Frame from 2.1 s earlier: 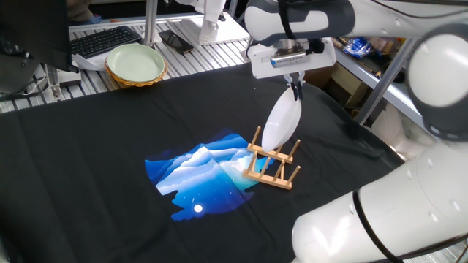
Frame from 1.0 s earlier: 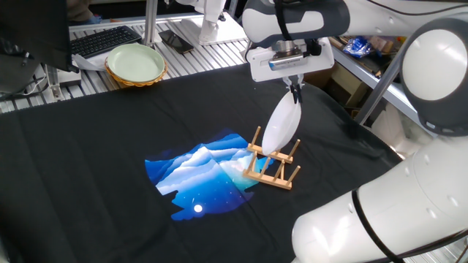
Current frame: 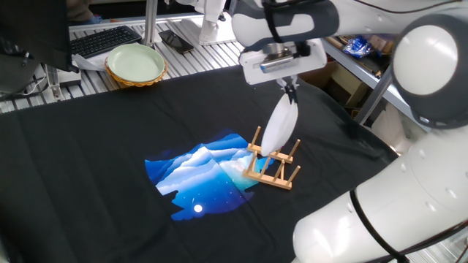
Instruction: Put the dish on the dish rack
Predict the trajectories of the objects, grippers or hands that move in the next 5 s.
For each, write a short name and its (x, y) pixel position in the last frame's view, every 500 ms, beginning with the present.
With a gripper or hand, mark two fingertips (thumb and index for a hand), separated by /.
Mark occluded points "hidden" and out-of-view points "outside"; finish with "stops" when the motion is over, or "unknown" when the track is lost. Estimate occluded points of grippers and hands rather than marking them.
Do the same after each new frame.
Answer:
white dish: (280, 124) (278, 126) (276, 128) (274, 129) (272, 133) (269, 136) (268, 137) (267, 138) stops
gripper: (294, 103)/(293, 103) (292, 103)/(291, 103) (289, 105)/(288, 105) (285, 107)/(285, 107) (283, 110)/(282, 110) (281, 113)/(281, 113) (279, 117)/(278, 117) (277, 119)/(277, 119) stops

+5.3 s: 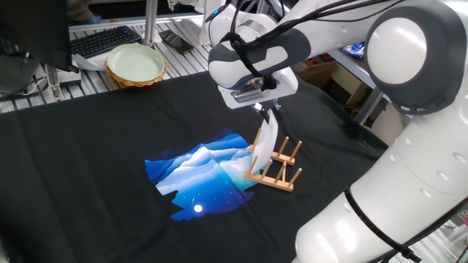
human hand: outside outside outside outside outside outside (72, 7)/(73, 13) (79, 7)/(83, 14) (74, 15)/(77, 21) outside outside
gripper: (276, 122)/(275, 122) (276, 122)/(275, 122) (283, 120)/(268, 123) (289, 117)/(261, 122) (287, 113)/(257, 117) (286, 113)/(256, 116) (286, 113)/(256, 116) (276, 111)/(263, 112) (268, 110)/(268, 110) stops

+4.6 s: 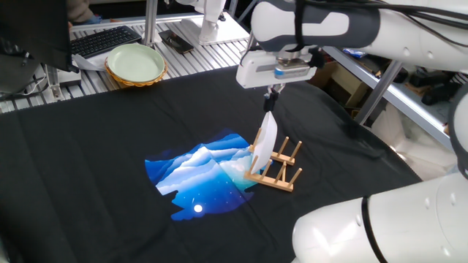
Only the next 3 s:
gripper: (268, 111)/(268, 111) (268, 112)/(268, 112) (267, 112)/(267, 112) (267, 112)/(267, 112) (252, 117)/(252, 117) (243, 121)/(243, 121) (241, 121)/(241, 121)

